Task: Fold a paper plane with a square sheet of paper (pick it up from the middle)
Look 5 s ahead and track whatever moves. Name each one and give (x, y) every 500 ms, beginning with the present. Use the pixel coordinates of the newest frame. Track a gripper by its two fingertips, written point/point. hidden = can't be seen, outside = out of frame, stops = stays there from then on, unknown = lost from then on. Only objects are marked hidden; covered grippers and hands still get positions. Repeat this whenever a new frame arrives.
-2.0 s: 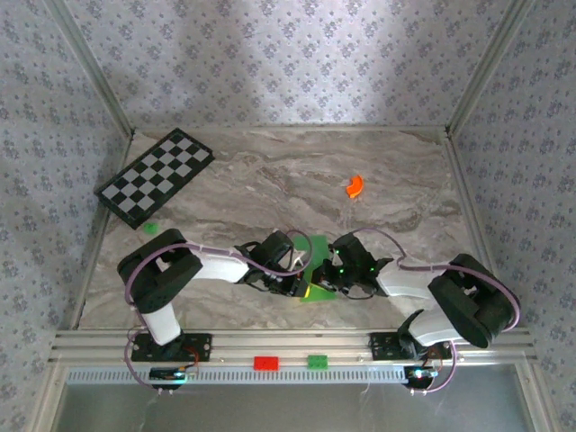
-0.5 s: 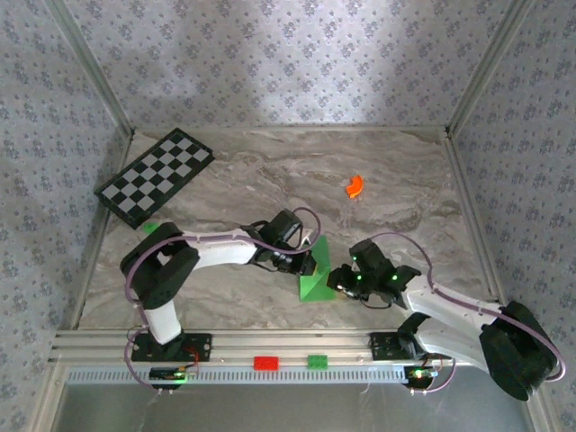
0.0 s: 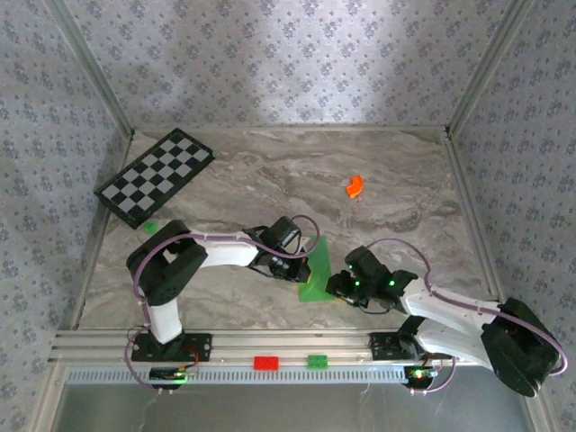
robot's right gripper: (328, 290)/(336, 294) (328, 291)/(336, 295) (326, 287)/(334, 293) (322, 277)/(330, 283) (324, 268)/(332, 275) (331, 275)/(340, 281) (333, 288)/(342, 295) (325, 281)/(335, 289) (324, 265)/(331, 272) stops

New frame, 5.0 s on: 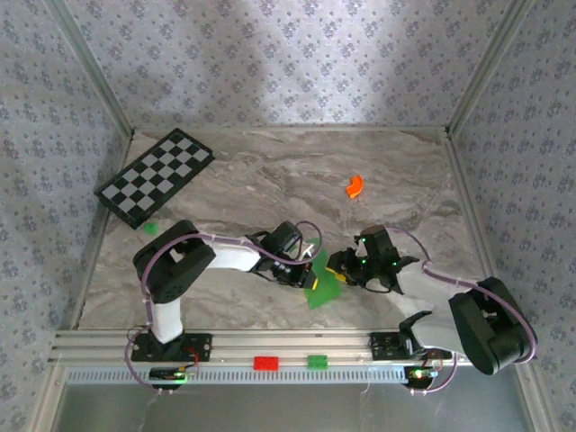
green paper sheet: (317, 272) (317, 272) (317, 272) (316, 272) (317, 271) (318, 265) (320, 258) hidden (330, 269) (324, 247) (309, 249)
robot's left gripper: (314, 287)/(315, 287) (314, 286)/(315, 286) (314, 286)/(315, 286) (314, 287)/(314, 287) (313, 286)/(314, 287) (300, 263)/(304, 264) (248, 264)/(256, 264) (218, 272)/(230, 269) (214, 272)/(225, 266) (209, 269)/(220, 260) (196, 257)/(209, 248)
robot's right gripper: (327, 266)/(333, 272) (325, 266)/(330, 271) (326, 268)/(331, 272) (325, 265)/(327, 268) (325, 264)/(325, 265) (329, 246)/(329, 246) (321, 249)/(321, 249) (320, 252)/(320, 252) (334, 258)/(334, 258) (321, 232)/(322, 232) (306, 248)/(306, 247)

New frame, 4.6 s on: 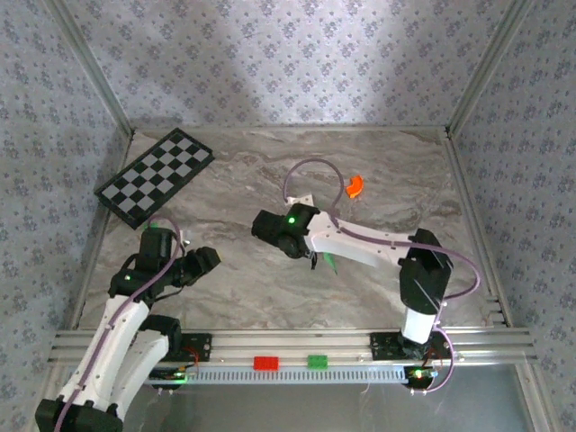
green paper sheet: (322, 241) (306, 252) (290, 262) (291, 262) (290, 261) (290, 261) (290, 261) (291, 260) stops
robot's left gripper: (207, 268)/(218, 259) (194, 255)/(207, 245) (213, 247)/(224, 240) (256, 259)/(267, 255) (270, 262)/(281, 257) (270, 267)/(281, 262) (277, 266)/(284, 263) (277, 264)/(282, 262) (278, 260)/(279, 259) stops
robot's right gripper: (322, 229)/(323, 229) (297, 253)/(299, 252) (282, 253)/(291, 253) (300, 262)/(300, 262) (301, 264)/(301, 264) (301, 264)/(301, 264) (301, 264)/(301, 264) (301, 264)/(302, 264) (302, 259)/(310, 262) (286, 285)/(298, 271) (285, 280)/(294, 268)

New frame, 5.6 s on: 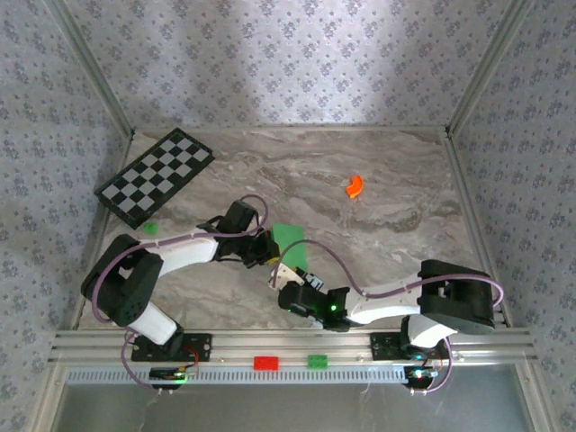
robot's left gripper: (280, 256)/(280, 256) (279, 257)/(280, 256) (279, 257)/(280, 256) (264, 257)/(276, 251) (274, 227)/(277, 226) (289, 236)/(290, 235) (289, 241)/(289, 240) stops
robot's right gripper: (286, 279)/(293, 272) (287, 278)/(292, 272) (288, 275)/(288, 275) (287, 275)/(287, 275) (281, 270)/(281, 270) (280, 274)/(280, 274) (289, 267)/(289, 267) stops

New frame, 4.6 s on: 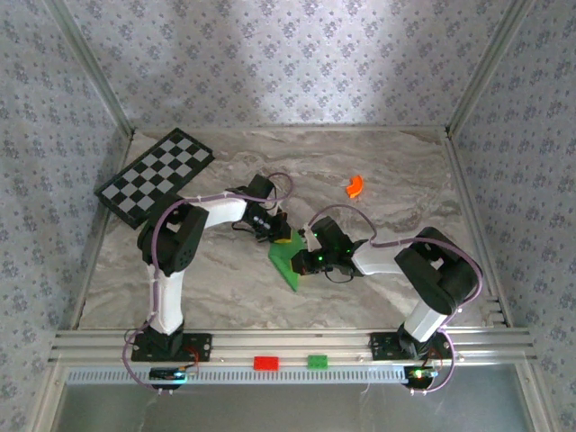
robot's left gripper: (289, 240)/(290, 240) (289, 240)/(290, 240) (290, 240)/(290, 240) (290, 240)/(290, 240) (290, 240)/(290, 240) (290, 241)/(291, 241) (284, 229)/(290, 227) (279, 251)/(279, 251) (285, 257)/(285, 257) (282, 265)/(282, 265) (284, 257)/(284, 257)

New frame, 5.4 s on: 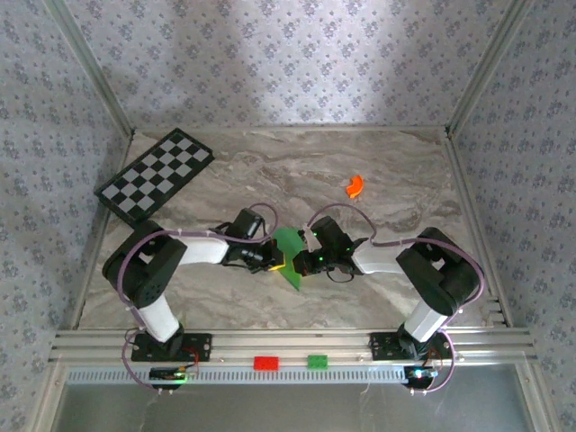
robot's right gripper: (295, 266)/(295, 266) (295, 266)/(295, 266) (295, 266)/(295, 266) (296, 262)/(304, 261) (292, 270)/(292, 270) (293, 285)/(293, 285) (286, 276)/(286, 276) (289, 283)/(290, 283) (299, 294)/(300, 294) (290, 275)/(292, 275) (289, 282)/(289, 282)

